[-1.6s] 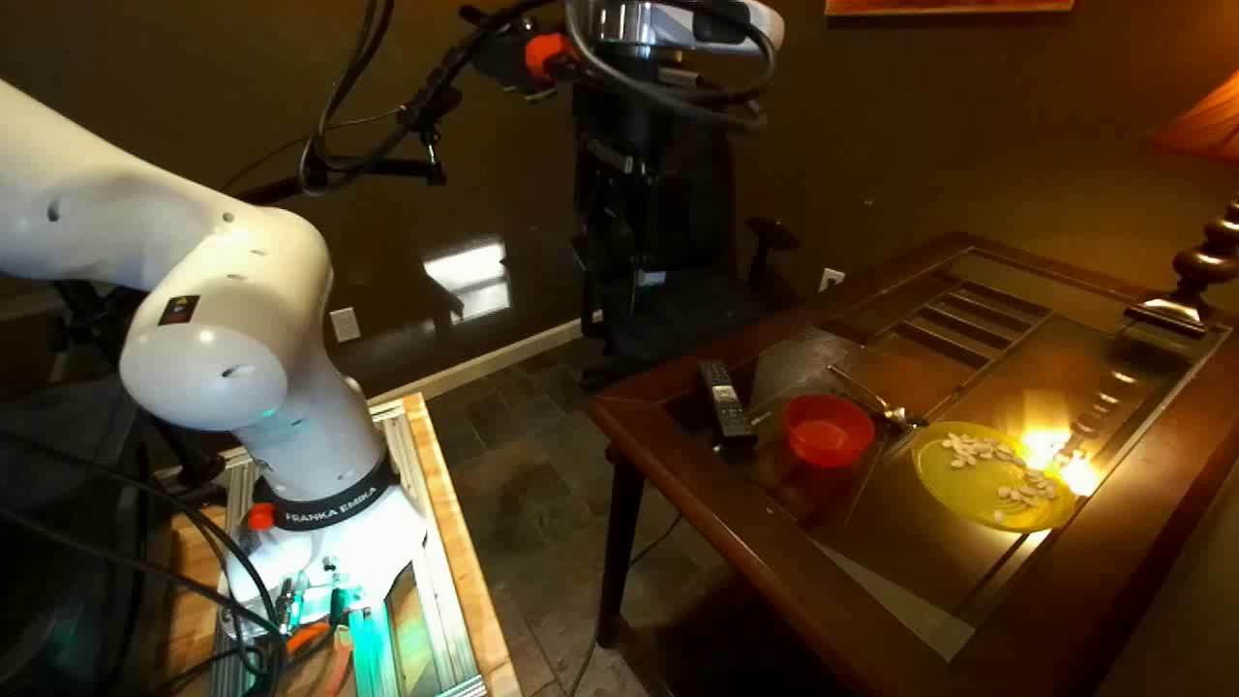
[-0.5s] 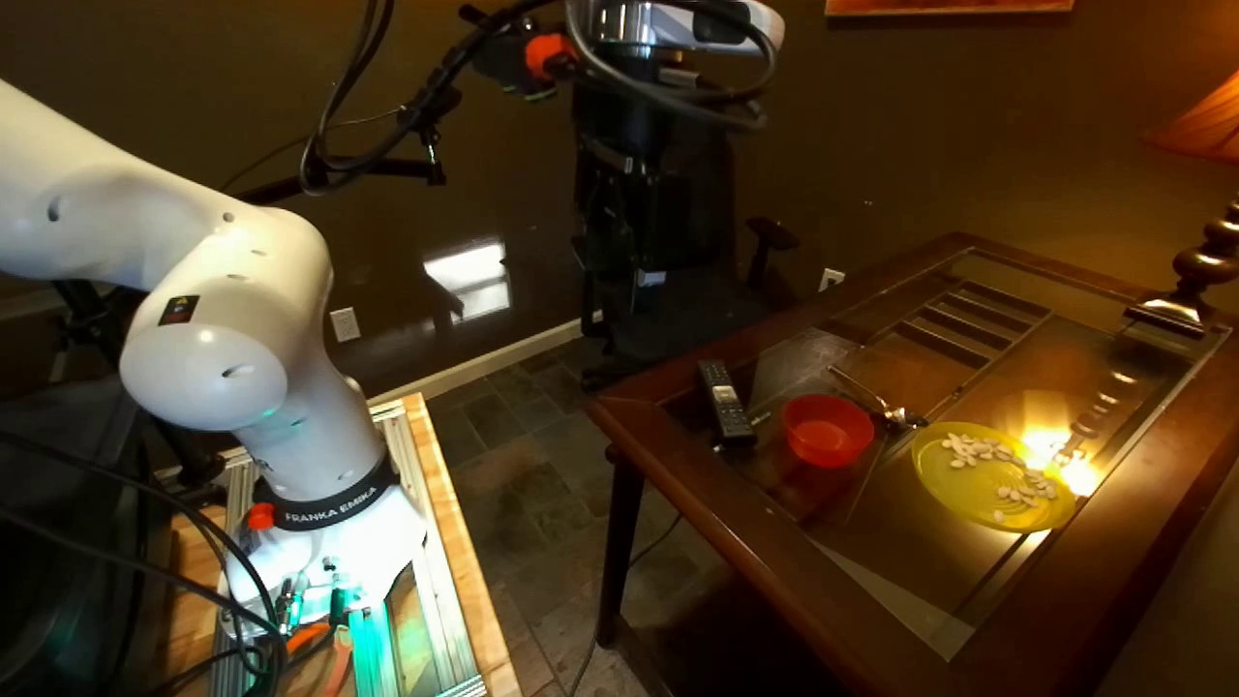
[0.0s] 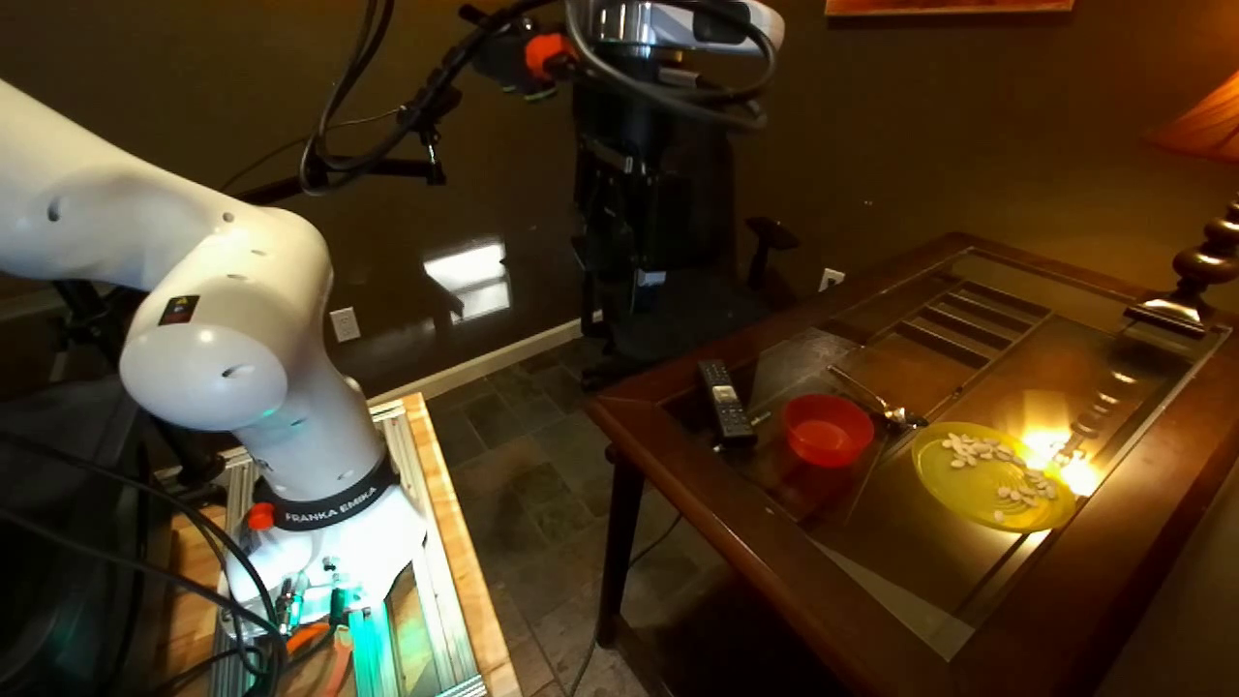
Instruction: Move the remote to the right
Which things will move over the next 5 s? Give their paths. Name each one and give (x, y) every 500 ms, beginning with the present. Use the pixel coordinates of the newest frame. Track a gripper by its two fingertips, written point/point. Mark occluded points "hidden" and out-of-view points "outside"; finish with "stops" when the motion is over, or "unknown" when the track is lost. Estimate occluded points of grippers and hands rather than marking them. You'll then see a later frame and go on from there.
gripper: (644, 311)/(603, 272) (644, 311)/(603, 272) (644, 311)/(603, 272) (644, 311)/(603, 272) (644, 311)/(603, 272) (644, 311)/(603, 272) (644, 311)/(603, 272) (644, 311)/(604, 271) (710, 263)/(671, 222) (780, 268)/(738, 235) (809, 318)/(769, 286)

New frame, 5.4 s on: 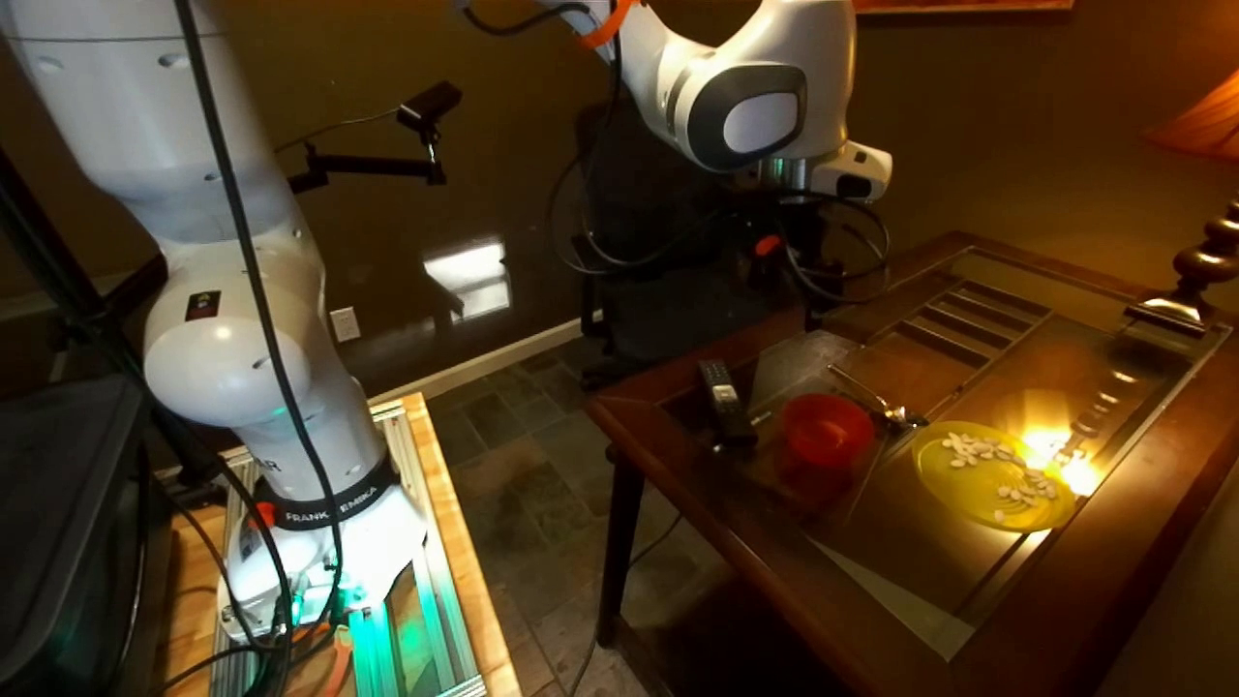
black remote control: (726, 405) (726, 405) (726, 405) (726, 405) (726, 405) (726, 405) (726, 405) (725, 405) (723, 405) (711, 403) (714, 367)
gripper: (814, 328)/(777, 295) (807, 333)/(767, 301) (767, 360)/(716, 335) (746, 362)/(688, 346) (742, 363)/(684, 348) (749, 367)/(691, 360) (741, 380)/(686, 379) (746, 385)/(693, 388) (741, 393)/(706, 396) (722, 398)/(692, 396) (726, 367)/(695, 358)

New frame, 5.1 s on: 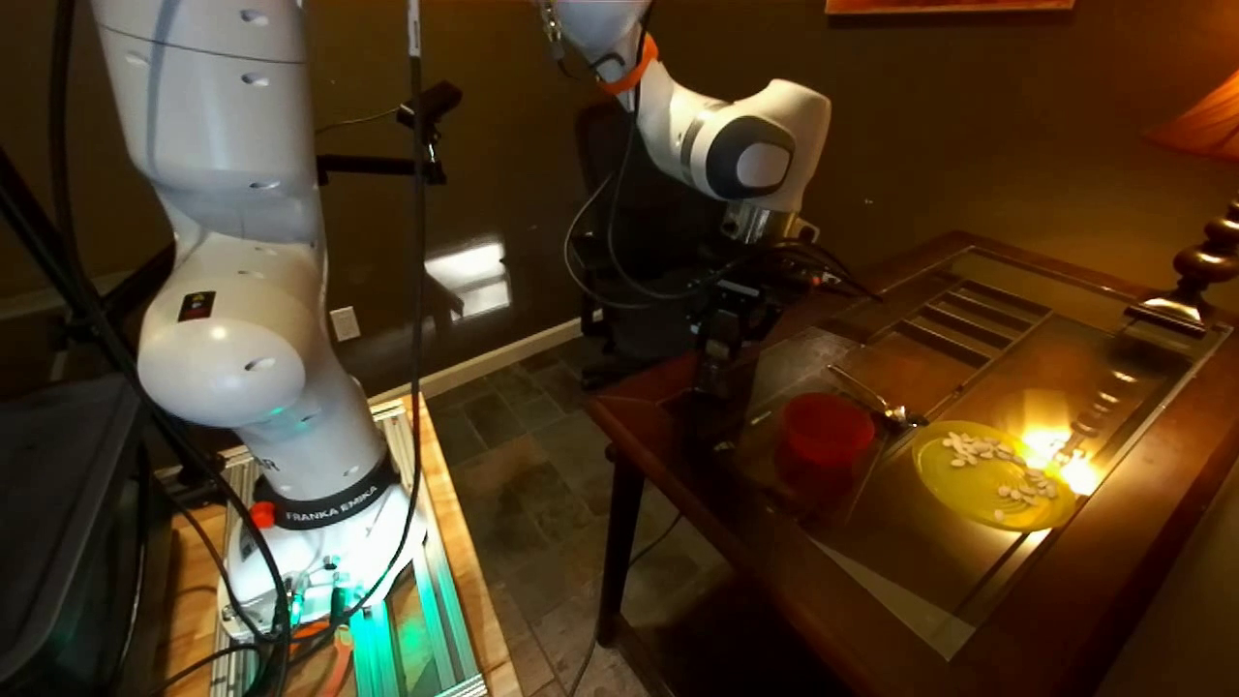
black remote control: (714, 362) (742, 348) (757, 359) (798, 406) (831, 442) (845, 471) (854, 478) (846, 460) (845, 455) (853, 454) (861, 458)
red plastic bowl: (827, 430) (827, 430) (827, 430) (827, 430) (827, 430) (826, 430) (819, 427) (795, 421) (789, 428) stops
gripper: (732, 361)/(700, 351) (753, 346)/(721, 335) (774, 353)/(741, 341) (834, 414)/(801, 394) (874, 455)/(843, 431) (888, 483)/(857, 459) (898, 488)/(865, 467) (882, 466)/(849, 448) (877, 455)/(842, 439) (883, 455)/(847, 441) (890, 454)/(854, 442)

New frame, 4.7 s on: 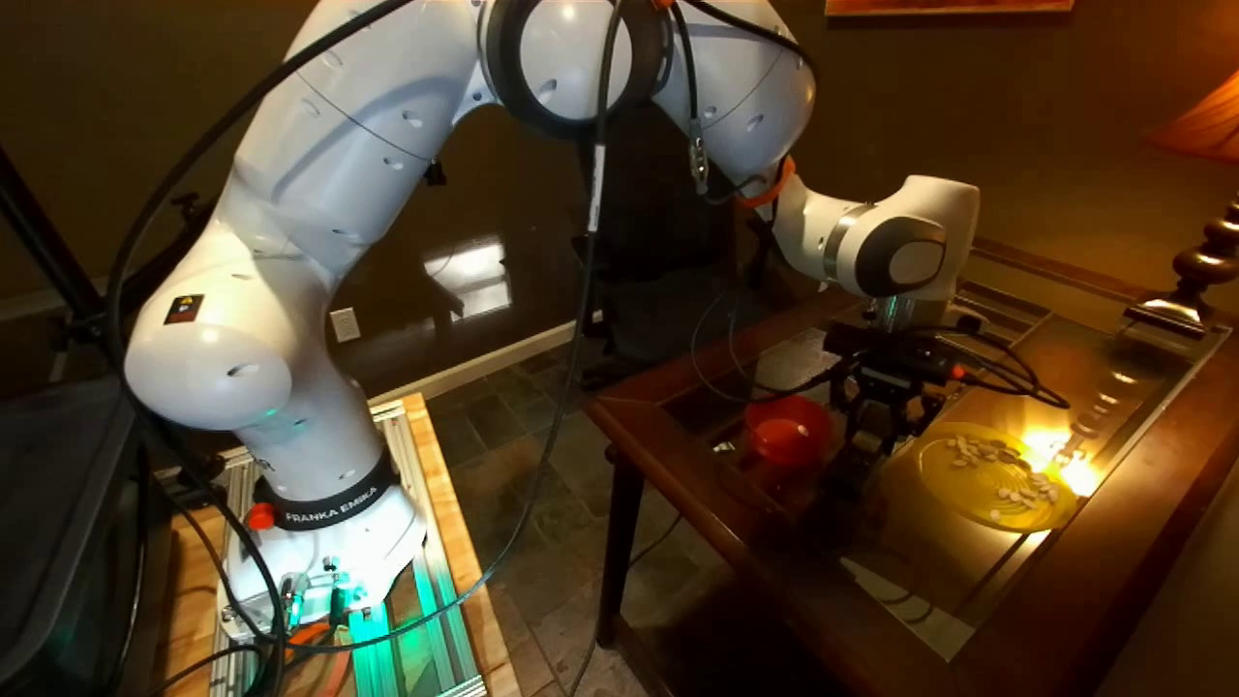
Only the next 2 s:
gripper: (890, 453)/(853, 440) (887, 457)/(851, 445) (891, 452)/(851, 441) (914, 426)/(849, 410) (908, 396)/(844, 363)

